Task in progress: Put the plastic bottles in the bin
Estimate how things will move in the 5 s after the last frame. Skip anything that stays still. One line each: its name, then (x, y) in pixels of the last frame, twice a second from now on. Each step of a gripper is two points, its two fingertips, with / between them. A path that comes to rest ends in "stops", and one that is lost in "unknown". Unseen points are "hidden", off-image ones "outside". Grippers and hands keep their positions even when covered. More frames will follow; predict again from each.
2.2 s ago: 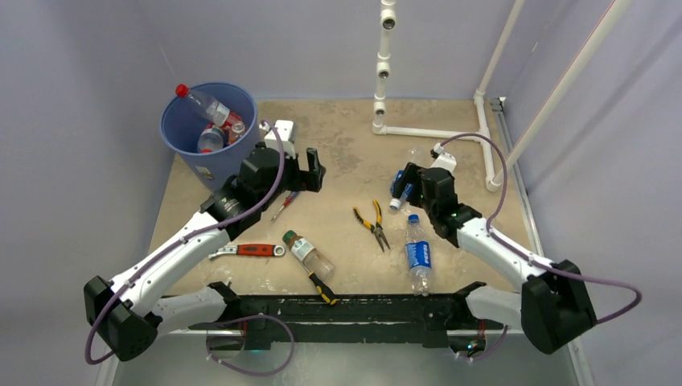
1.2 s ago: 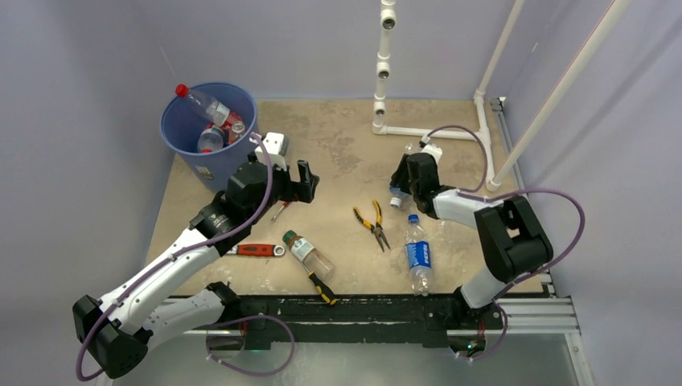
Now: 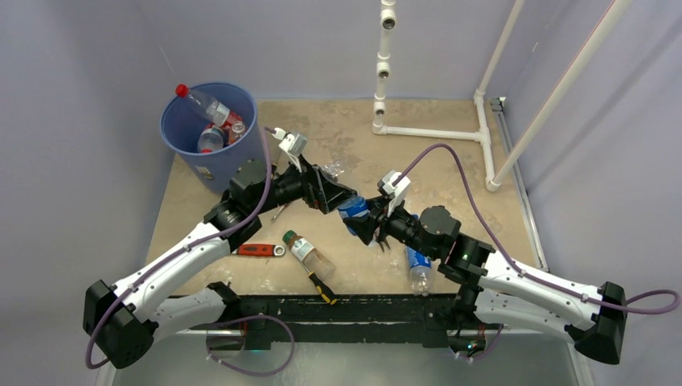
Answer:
blue-label bottle with white cap: (351, 205) (351, 201) (342, 189) (317, 157) (312, 156) (313, 156) (312, 155) (330, 163) (344, 172) (335, 179) (320, 180)
robot's left gripper: (338, 178)/(355, 191) (353, 182)/(357, 186) (336, 168)/(340, 173) (300, 139)/(299, 142) (294, 139)/(290, 142) (296, 140)/(292, 142) (296, 140)/(289, 143) (274, 134)/(288, 135) (297, 115)/(326, 151) (316, 158)/(327, 203) (330, 164)/(338, 206)
robot's right gripper: (345, 217)/(358, 202) (346, 218)/(359, 202) (355, 214)/(376, 190) (385, 199)/(395, 178) (359, 191)/(368, 177) (360, 183)/(365, 171) (360, 173)/(361, 170) (390, 165)/(395, 160) (372, 173)/(380, 167) (356, 177)/(364, 171) (334, 176)/(341, 169)

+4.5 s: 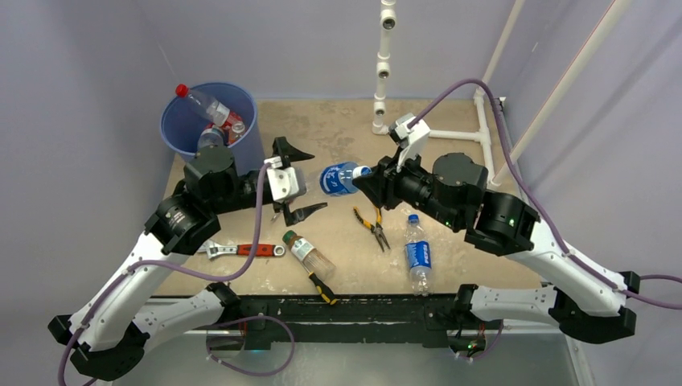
blue-label bottle with white cap: (335, 179) (320, 180) (319, 176) (272, 144) (224, 111) (178, 83) (181, 89) (186, 94) (192, 97) (199, 99) (212, 102)
robot's left gripper: (316, 157)/(327, 203) (330, 164)/(338, 206) (330, 164)/(337, 187) (325, 144)/(335, 164) (220, 58)/(243, 60) (157, 73)/(177, 64) (158, 100)/(175, 90) (168, 85)/(186, 75) (179, 89)/(197, 81) (191, 82)/(208, 75) (207, 93)/(223, 88)
robot's right gripper: (356, 177)/(364, 171) (334, 177)/(341, 169) (332, 172)/(340, 165) (351, 176)/(380, 149) (386, 188)/(411, 172) (374, 203)/(397, 188) (373, 207)/(396, 191) (374, 208)/(397, 192) (377, 208)/(400, 192) stops

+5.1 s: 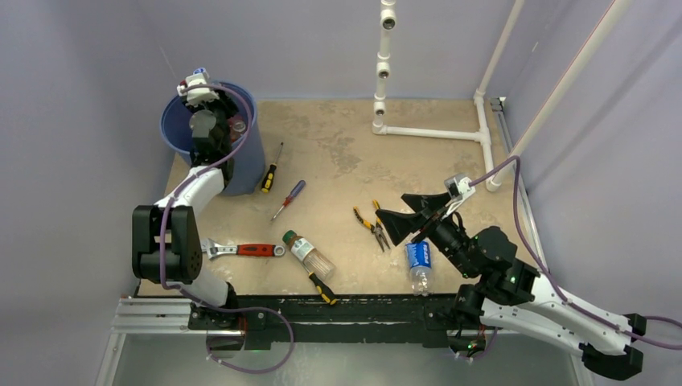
robot's left gripper: (207, 92)/(223, 87) (191, 79)/(225, 68) (164, 70)/(197, 52) (188, 62)/(204, 54) (199, 69)/(209, 65) (200, 79)/(210, 75) (199, 84)/(208, 79) (177, 95)/(210, 78) (243, 98)/(276, 89) (295, 173)/(326, 175) (295, 172)/(325, 174)
robot's right gripper: (377, 209)/(401, 194) (372, 209)/(397, 195) (373, 209)/(397, 194) (376, 208)/(400, 194) (375, 209)/(399, 195) (374, 209)/(398, 195) (372, 210)/(397, 196) (371, 209)/(397, 195) (365, 204)/(395, 201) (406, 197)/(433, 210) (405, 215)/(431, 229)

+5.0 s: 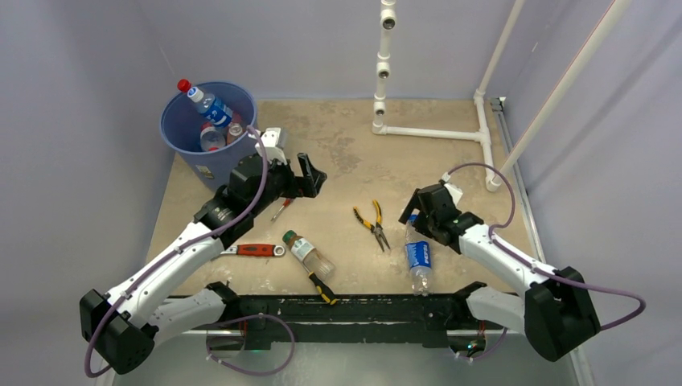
Pepsi bottle with blue cap: (419, 256) (411, 257) (410, 257) (402, 255) (391, 247) (385, 241) (382, 236) (379, 231) (380, 229) (372, 217) (335, 188)
robot's left gripper: (295, 172)/(325, 175) (300, 175)/(329, 178) (301, 176)/(330, 179) (302, 176)/(330, 179) (302, 176)/(331, 178) (301, 178)/(329, 180) (331, 140)/(350, 153) (381, 162)/(390, 182) (394, 181)/(397, 187) (386, 174)/(391, 181) (344, 143)/(352, 150)
robot's right gripper: (404, 217)/(430, 230) (400, 225)/(418, 234) (396, 223)/(417, 233) (403, 228)/(412, 232) (406, 227)/(406, 228) (405, 189)/(405, 189) (386, 197)/(387, 196) (386, 197)/(386, 196) (388, 196)/(388, 195) (381, 207)/(393, 184) (384, 208)/(399, 179)

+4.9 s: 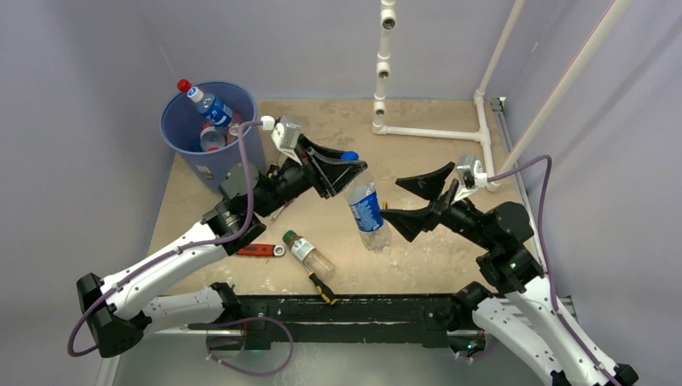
blue-label bottle with white cap: (215, 111) (215, 111) hidden hidden (218, 108) (226, 106) stops
Pepsi bottle with blue cap: (364, 205) (252, 140) hidden (199, 101) hidden (191, 117) (196, 123) (195, 129) stops
robot's left gripper: (359, 155)/(365, 161) (223, 100)/(237, 101) (183, 70)/(201, 67) (138, 53)/(153, 46) (136, 85)/(147, 77) (157, 98)/(166, 90) (155, 105)/(181, 88) (144, 88)/(174, 67) (178, 103)/(213, 86) (225, 161)/(255, 151) (247, 179)/(274, 174)
robot's right gripper: (381, 208)/(396, 180) (388, 215)/(402, 185) (382, 219)/(395, 195) (383, 221)/(396, 197) (385, 223)/(398, 198) (384, 224)/(397, 199) (384, 225)/(397, 200) (383, 224)/(396, 200) (357, 225)/(371, 207) (317, 254)/(337, 235) (308, 263)/(327, 241)

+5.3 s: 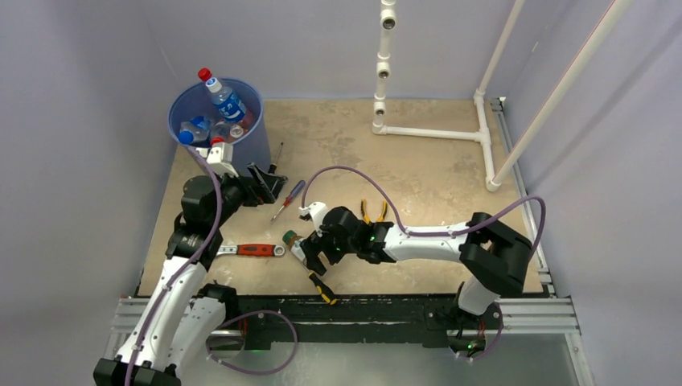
clear bottle with green cap: (309, 255) (307, 253) (320, 229) (327, 220) (335, 211) (336, 210) (334, 207) (319, 191) (303, 174) (270, 151) (217, 124)
robot's left gripper: (261, 178)/(285, 177) (268, 181)/(290, 180) (268, 175)/(290, 175) (292, 151)/(296, 156) (325, 170)/(326, 184) (339, 182)/(342, 190) (334, 176)/(337, 182) (333, 176)/(336, 182) (312, 156)/(320, 164) (255, 113)/(271, 119) (192, 88)/(213, 87)
robot's right gripper: (308, 265)/(326, 244) (312, 266)/(326, 251) (323, 247)/(335, 235) (338, 229)/(349, 217) (331, 227)/(341, 214) (331, 228)/(340, 215) (331, 228)/(341, 215) (330, 228)/(339, 214) (329, 228)/(344, 202) (344, 234)/(358, 210) (342, 233)/(361, 212)

